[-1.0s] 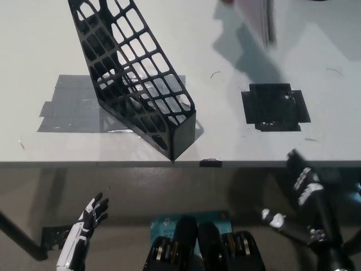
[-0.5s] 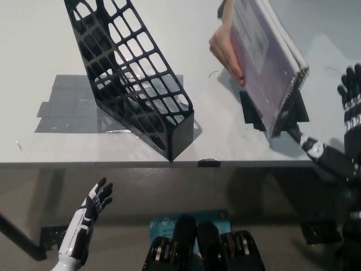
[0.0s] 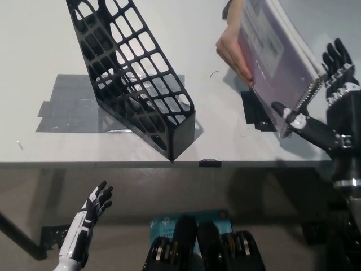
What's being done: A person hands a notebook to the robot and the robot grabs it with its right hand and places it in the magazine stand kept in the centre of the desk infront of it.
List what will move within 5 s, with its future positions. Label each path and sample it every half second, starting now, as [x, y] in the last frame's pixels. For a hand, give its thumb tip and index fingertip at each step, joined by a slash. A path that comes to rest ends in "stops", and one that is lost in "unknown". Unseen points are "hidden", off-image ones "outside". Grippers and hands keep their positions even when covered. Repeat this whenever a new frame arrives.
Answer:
purple spiral notebook: [278, 59] [275, 58] [259, 57] [253, 59] [260, 42] [271, 8] [226, 6] [177, 19] [167, 28] [160, 33] [153, 39]
right robot hand: [272, 104]/[338, 39] [248, 85]/[300, 30] [239, 70]/[279, 36] [236, 68]/[273, 39] [249, 42]/[288, 16] [277, 7]/[314, 3] [231, 0]/[269, 0] [172, 4]/[212, 0] [159, 13]/[198, 0] [150, 20]/[190, 0] [142, 26]/[183, 2]
human hand: [262, 62]/[252, 86] [254, 61]/[244, 85] [233, 57]/[223, 80] [227, 61]/[221, 86] outside outside outside outside outside outside outside

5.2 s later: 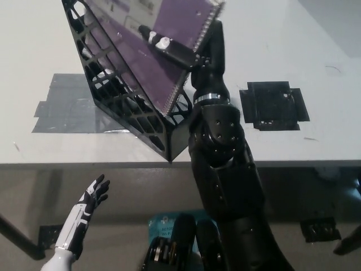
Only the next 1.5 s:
purple spiral notebook: [150, 41] [134, 72] stops
right robot hand: [139, 28]/[180, 3] [131, 20]/[184, 0] [165, 0]/[234, 0] [260, 0]/[338, 0]

